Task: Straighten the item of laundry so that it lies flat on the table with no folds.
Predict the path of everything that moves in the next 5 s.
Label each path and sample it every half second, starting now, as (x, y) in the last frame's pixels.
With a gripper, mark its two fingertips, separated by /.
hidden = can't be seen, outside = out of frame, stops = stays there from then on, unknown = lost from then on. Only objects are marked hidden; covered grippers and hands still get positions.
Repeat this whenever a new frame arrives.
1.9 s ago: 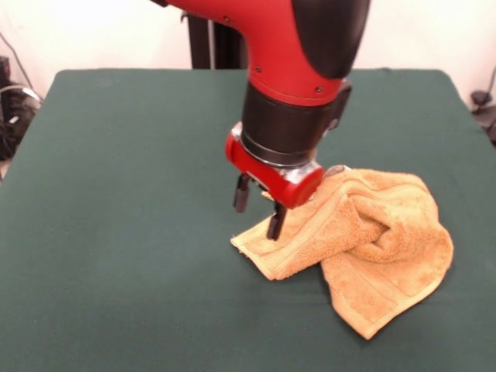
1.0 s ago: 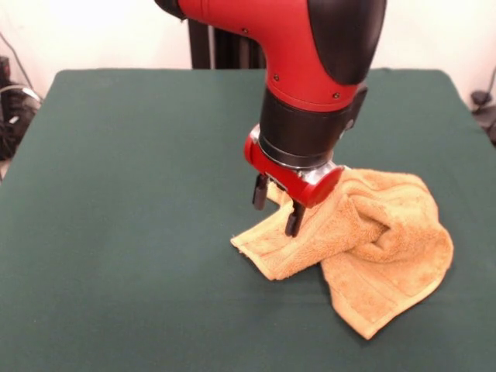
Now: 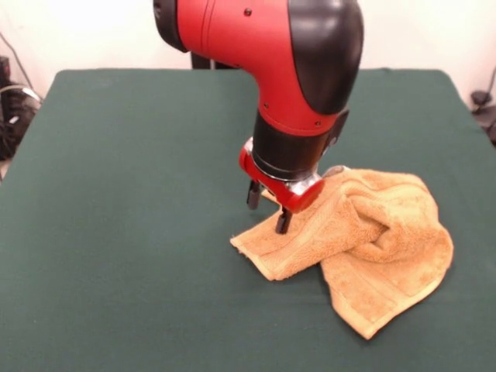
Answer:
gripper: (272, 230)/(252, 210) (271, 231)/(251, 211) (255, 232)/(255, 232) (255, 233)/(255, 233) (253, 245)/(234, 225) (248, 256)/(229, 235) (248, 257)/(229, 236) (256, 253)/(237, 232) (276, 253)/(255, 233) (274, 262)/(253, 242) (273, 283)/(254, 265)

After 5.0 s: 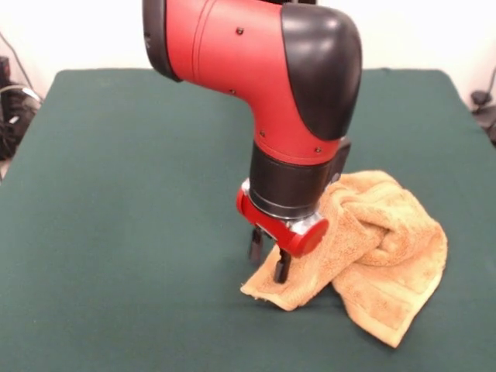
orange towel: (360, 246) (360, 247) (362, 243) (372, 227) (370, 214) (358, 203) (332, 163) (322, 119) (307, 99) (293, 128) (288, 138)
gripper: (273, 283)/(254, 266) (267, 281)/(267, 281) (270, 271)/(270, 271) (307, 187)/(307, 187) (327, 120)/(327, 120) (284, 118)/(284, 118) (280, 58)/(280, 58) outside outside outside outside

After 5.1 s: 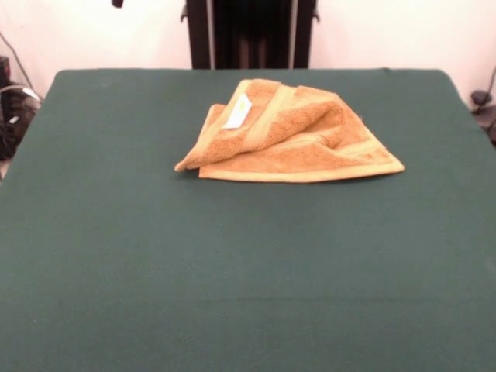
gripper: (113, 3)/outside (143, 49)/(133, 32) (215, 101)/(198, 84) (303, 129)/(282, 111) (327, 140)/(305, 122) (323, 145)/(302, 126) (332, 136)/(310, 116) (349, 132)/(325, 112) (351, 137)/(326, 117) (354, 189)/(328, 168) (378, 231)/(359, 208)

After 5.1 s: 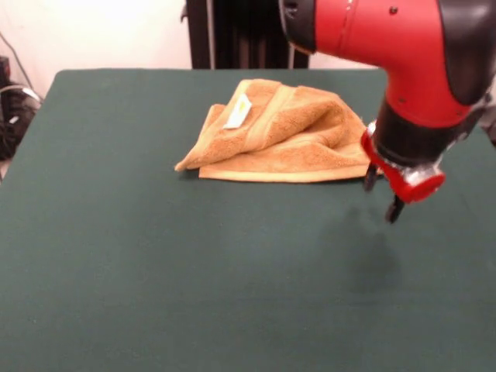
gripper: (383, 219)/(366, 195) (397, 128)/(387, 102) (388, 131)/(376, 106) (362, 171)/(350, 148) (358, 175)/(348, 152) (358, 170)/(348, 148) (368, 168)/(359, 146) (388, 176)/(378, 154) (368, 209)/(359, 188) (372, 205)/(364, 185) (402, 148)/(392, 126)

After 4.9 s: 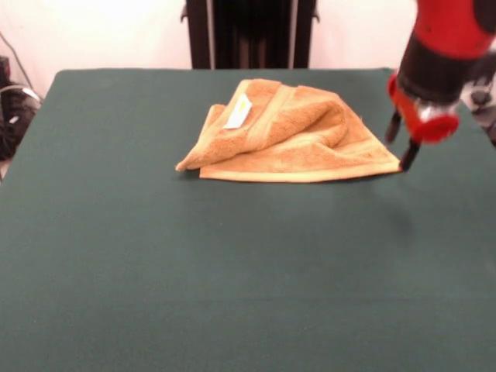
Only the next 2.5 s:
gripper: (395, 169)/(385, 147) (438, 71)/(424, 50) (473, 39)/(455, 21) (441, 85)/(424, 67) (414, 113)/(399, 94) (402, 133)/(388, 115)

